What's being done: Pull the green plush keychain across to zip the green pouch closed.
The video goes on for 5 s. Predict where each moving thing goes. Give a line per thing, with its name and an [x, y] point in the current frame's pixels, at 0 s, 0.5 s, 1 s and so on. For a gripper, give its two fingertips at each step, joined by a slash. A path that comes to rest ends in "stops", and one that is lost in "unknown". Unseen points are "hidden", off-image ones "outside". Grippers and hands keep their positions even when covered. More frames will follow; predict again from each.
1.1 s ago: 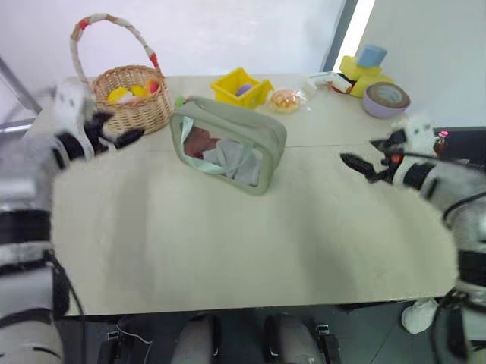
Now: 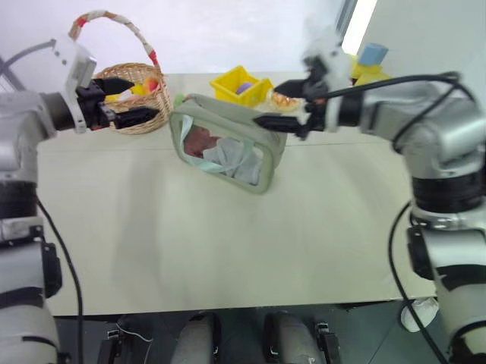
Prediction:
green pouch with clear window: [229, 143] [223, 142] [212, 168] [209, 186] [210, 187] [208, 188] [207, 189] stops
green plush keychain: [181, 102] [173, 106] [148, 143] [137, 165] [139, 162] [137, 149] [136, 135] [155, 138] [181, 154] stops
left gripper: [160, 111]/[135, 83] [157, 114]/[125, 96] [139, 119]/[106, 99] [133, 140]/[105, 117] [130, 152]/[106, 128] [130, 140]/[114, 123] [130, 128]/[122, 117] [149, 131]/[144, 117] [166, 156]/[149, 120] [140, 188]/[127, 164] [147, 185]/[144, 182]
right gripper: [253, 120]/[273, 89] [228, 141]/[237, 124] [228, 158]/[231, 148] [234, 184]/[236, 166] [242, 199]/[244, 174] [240, 194]/[242, 175] [237, 189]/[240, 176] [234, 185]/[238, 176] [231, 184]/[236, 175] [232, 183]/[236, 174] [234, 183]/[237, 170]

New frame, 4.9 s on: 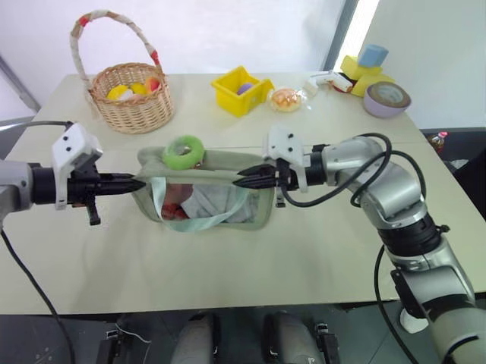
green pouch with clear window: [204, 189] [206, 189] [207, 190] [207, 190] [207, 190] [207, 189] [209, 188] [210, 188] [210, 188] [215, 187] [219, 187]
green plush keychain: [183, 153] [183, 153] [184, 153] [182, 157] [183, 156] [184, 155] [185, 152] [186, 153] [199, 154] [249, 174] [298, 194]
left gripper: [147, 184]/[144, 181] [147, 186]/[145, 183] [149, 186]/[146, 183] [148, 186]/[146, 183] [149, 185]/[147, 182] [150, 184]/[148, 181] [153, 180]/[151, 177] [153, 183]/[151, 180] [154, 182]/[152, 179] [158, 179]/[156, 176] [162, 177]/[159, 174]
right gripper: [232, 183]/[236, 174] [230, 172]/[232, 152] [191, 135]/[198, 123] [187, 148]/[194, 136] [176, 158]/[193, 140] [191, 143]/[195, 138] [201, 132]/[207, 125] [181, 150]/[195, 138] [199, 149]/[206, 143] [251, 173]/[253, 167] [303, 198]/[300, 191]

